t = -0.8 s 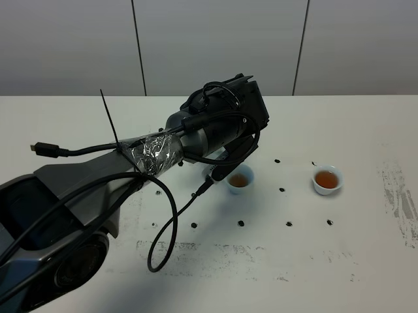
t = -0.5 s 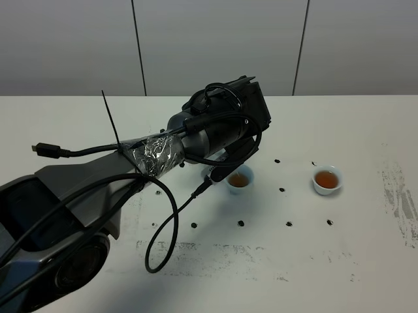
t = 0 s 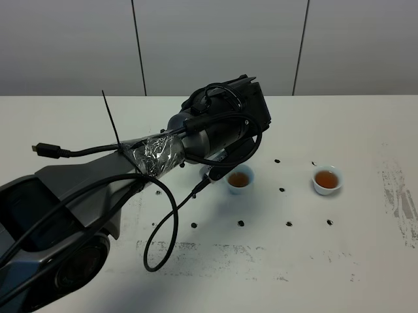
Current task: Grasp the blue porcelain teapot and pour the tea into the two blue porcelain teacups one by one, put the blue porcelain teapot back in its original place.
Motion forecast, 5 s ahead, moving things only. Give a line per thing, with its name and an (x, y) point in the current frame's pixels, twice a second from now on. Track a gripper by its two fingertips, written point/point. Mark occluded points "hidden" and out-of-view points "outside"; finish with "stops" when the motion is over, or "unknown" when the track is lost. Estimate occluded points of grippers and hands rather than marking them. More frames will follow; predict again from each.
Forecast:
pale blue porcelain teapot: (216, 149) (217, 150) (217, 151) (209, 147) (202, 146) (210, 164) (222, 202) (231, 208) (210, 193) (167, 153) (149, 136)
black robot gripper: (193, 141)/(197, 134) (194, 141)/(198, 135) (194, 144)/(198, 137) (185, 145)/(189, 138) (177, 145)/(181, 138) (183, 163)/(187, 157) (194, 207)/(197, 200) (204, 213)/(207, 206) (186, 202)/(190, 197) (147, 170)/(153, 170) (131, 157)/(138, 159)

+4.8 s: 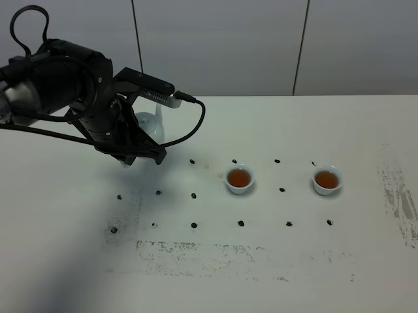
pale blue porcelain teapot: (145, 132) (153, 141) (157, 146) stops
black robot gripper: (127, 154)/(134, 156) (136, 160)/(143, 162) (140, 164)/(149, 166) (129, 153)/(145, 151) (118, 143)/(141, 137) (83, 128)/(111, 119) outside outside outside outside outside

